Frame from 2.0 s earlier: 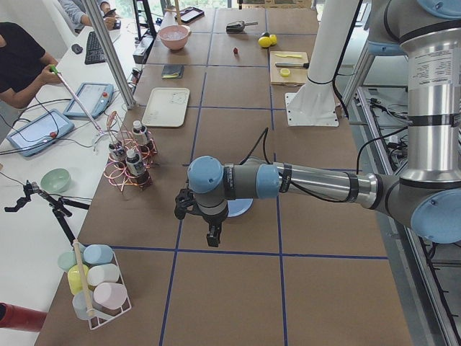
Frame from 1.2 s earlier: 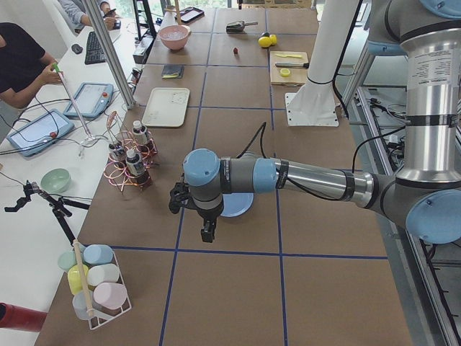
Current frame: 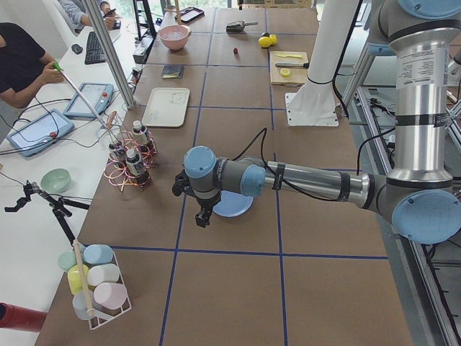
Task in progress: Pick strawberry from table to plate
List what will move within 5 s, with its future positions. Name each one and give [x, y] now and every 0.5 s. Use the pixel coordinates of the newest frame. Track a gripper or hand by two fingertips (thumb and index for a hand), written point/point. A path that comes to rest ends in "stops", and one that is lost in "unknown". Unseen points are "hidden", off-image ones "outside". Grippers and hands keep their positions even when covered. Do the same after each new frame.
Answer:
blue plate: [232, 202] [232, 202] [232, 202] [232, 202] [232, 201] hidden hidden hidden [236, 107] stops
robot's left gripper: [207, 224]/[218, 202] [213, 228]/[224, 208] [217, 228]/[226, 209] [219, 224]/[228, 206] [220, 222]/[227, 208] [222, 207]/[222, 205] [216, 162]/[216, 161] [236, 122]/[236, 121] [239, 118]/[239, 117] [238, 118]/[238, 118] [238, 118]/[238, 112]

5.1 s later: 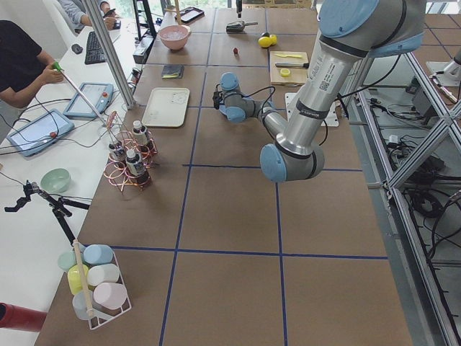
red strawberry: [236, 51] [236, 51] [236, 51] [236, 51] [235, 53] [235, 59] [235, 65] hidden hidden hidden hidden
reacher stick with green handle: [85, 100] [85, 101] [85, 101] [85, 101] [84, 102] [79, 102] [74, 103] [65, 105] stops
human hand on the left: [55, 66]/[63, 74] [55, 67]/[63, 74] [55, 67]/[63, 75] [54, 68]/[62, 75] [54, 68]/[62, 75] [52, 66]/[60, 74] [48, 70]/[54, 78] [25, 97]/[27, 104] [22, 103]/[23, 112] [20, 110]/[18, 119] [17, 115]/[14, 126]
human hand on the right: [55, 61]/[59, 66] [51, 66]/[56, 70] [48, 70]/[54, 74] [47, 71]/[53, 75] [47, 70]/[54, 73] [49, 65]/[55, 70] [50, 61]/[55, 66] [46, 61]/[53, 61] [45, 59]/[51, 60] stops
robot's right gripper: [239, 20]/[238, 15] [237, 38]/[237, 33] [236, 51]/[236, 45] [235, 55]/[236, 49] [235, 55]/[235, 52] [235, 54]/[235, 53] [234, 73]/[235, 71] [238, 94]/[239, 92] [237, 105]/[239, 103] [235, 109]/[236, 106] [234, 109]/[236, 106]

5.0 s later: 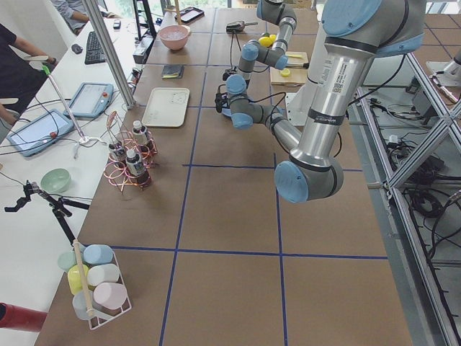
human hand on the left: [17, 115]/[14, 126] [15, 118]/[14, 127] [13, 120]/[13, 128] [11, 122]/[13, 129] [14, 117]/[13, 127] [17, 114]/[13, 126] stops
robot's left gripper: [240, 123]/[240, 107] [240, 123]/[240, 107] [240, 124]/[240, 108] [236, 138]/[237, 121] [226, 163]/[231, 147] [215, 195]/[224, 179] [203, 227]/[215, 208] [217, 236]/[227, 213] [220, 240]/[228, 216] [216, 237]/[226, 213] [221, 238]/[230, 214]
robot's right gripper: [234, 109]/[236, 106] [234, 109]/[237, 105] [233, 103]/[238, 97] [237, 78]/[241, 73] [236, 48]/[237, 42] [232, 27]/[232, 21] [232, 17]/[230, 12] [233, 17]/[232, 12] [235, 15]/[233, 9] [236, 14]/[234, 8] [239, 14]/[237, 8]

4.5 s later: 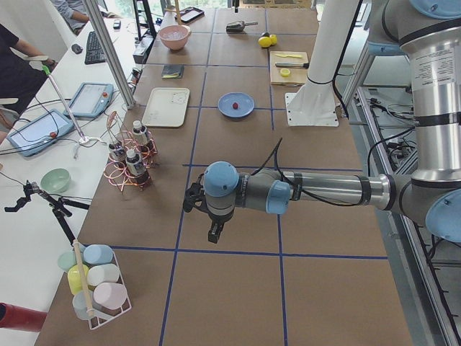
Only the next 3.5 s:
robot's left gripper: [216, 237]/[225, 213] [221, 238]/[230, 214] [214, 234]/[224, 210] [217, 239]/[225, 215] [218, 244]/[225, 219] [216, 255]/[223, 230] [217, 253]/[224, 228] [218, 248]/[224, 223]
robot's right gripper: [236, 14]/[234, 8] [239, 13]/[237, 8] [239, 13]/[237, 7] [240, 12]/[238, 6] [242, 7]/[239, 2] stops

